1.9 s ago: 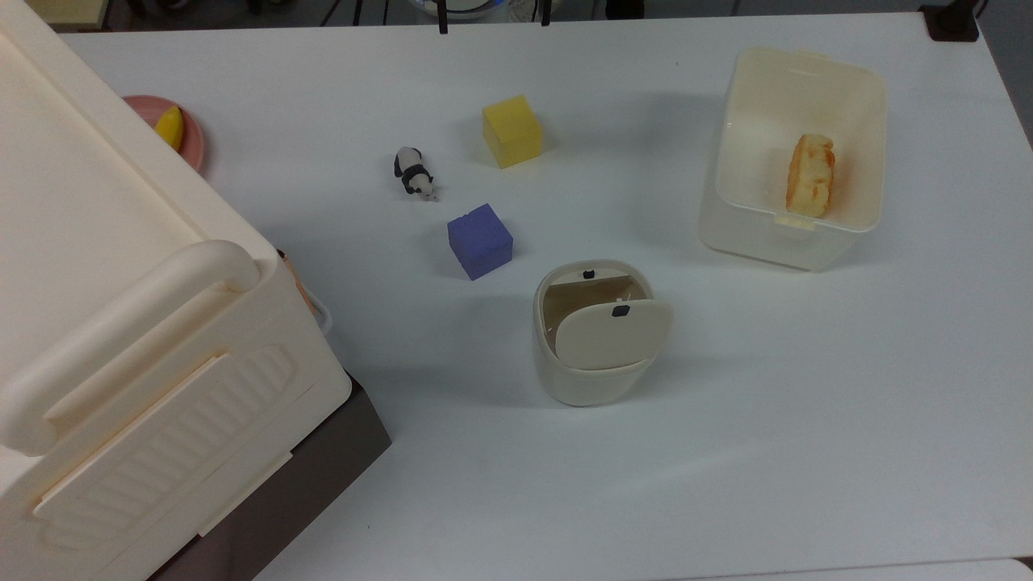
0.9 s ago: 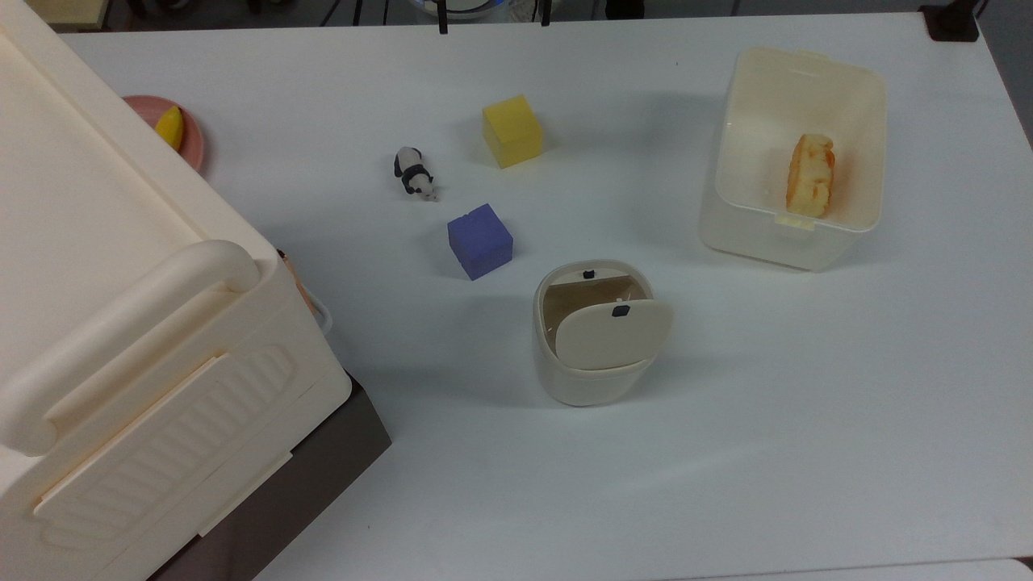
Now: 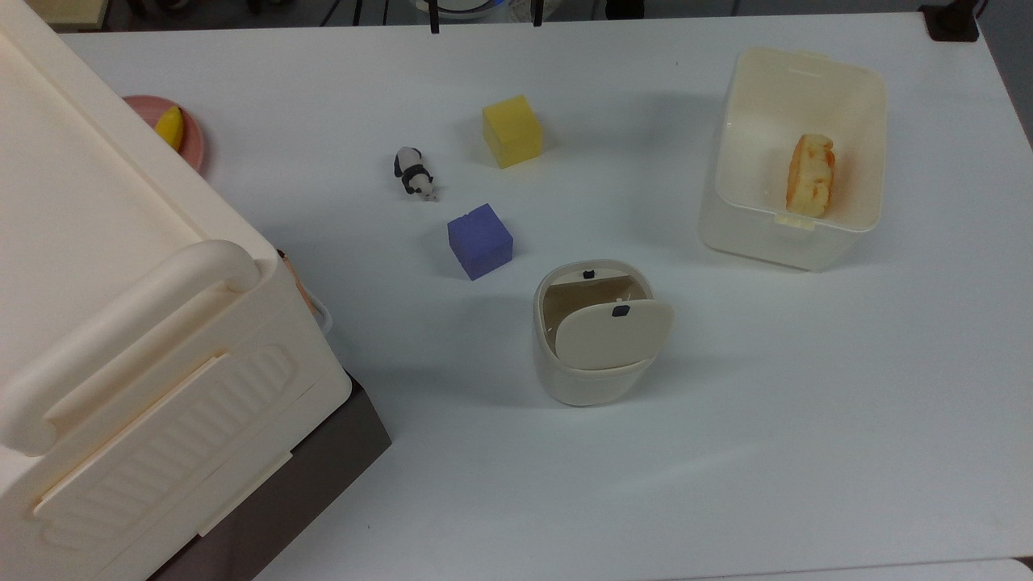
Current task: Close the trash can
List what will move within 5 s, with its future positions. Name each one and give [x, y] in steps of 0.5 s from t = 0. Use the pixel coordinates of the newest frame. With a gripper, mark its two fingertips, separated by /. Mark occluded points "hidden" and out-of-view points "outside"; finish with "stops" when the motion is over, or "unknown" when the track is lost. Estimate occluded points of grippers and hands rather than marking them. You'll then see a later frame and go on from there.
gripper: [439, 29]/[532, 23] [450, 34]/[521, 31] [483, 39]/[489, 39] [492, 69]/[493, 68] [509, 149]/[510, 149] [535, 274]/[536, 274] [614, 299]/[615, 299] [636, 322]/[637, 322] [634, 326]/[635, 326] [649, 325]/[649, 325] [663, 321]/[664, 321]

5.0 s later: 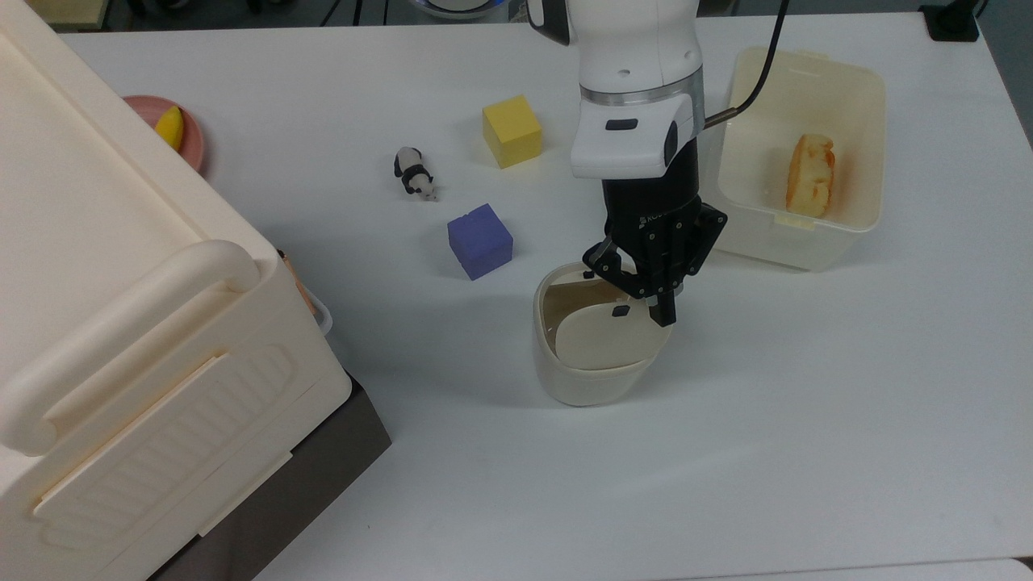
gripper: [663, 321]/[664, 321] [659, 323]/[660, 323] [646, 329]/[647, 329] [639, 332]/[640, 332] [623, 332]/[624, 332] [610, 319]/[611, 319] [605, 303]/[606, 303] [599, 297]/[600, 297] stops

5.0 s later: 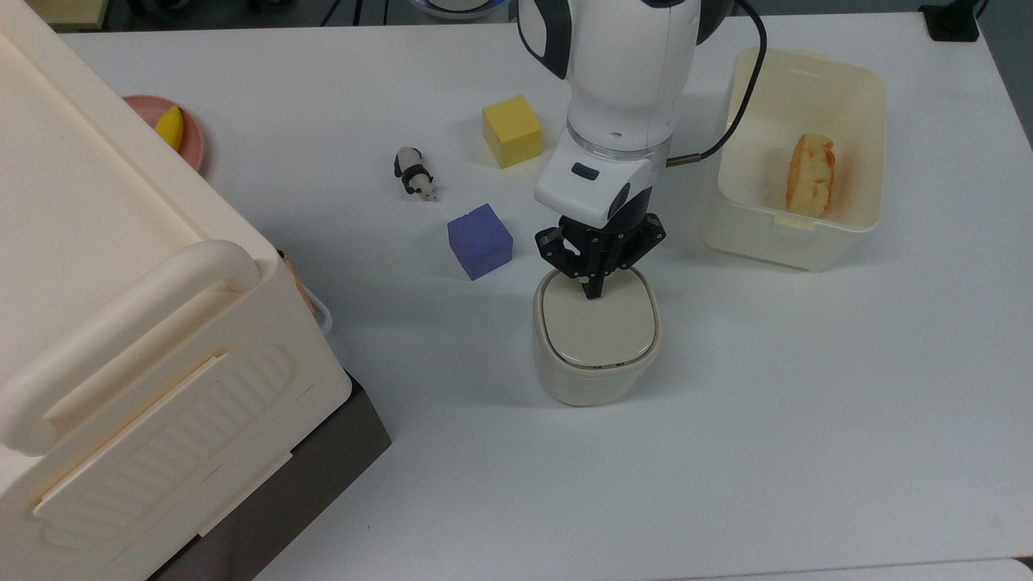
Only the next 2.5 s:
gripper: [593, 294]/[593, 293] [591, 290]/[592, 290] [595, 289]/[596, 289] [536, 203]/[539, 203] [434, 38]/[503, 45] outside/[486, 9]

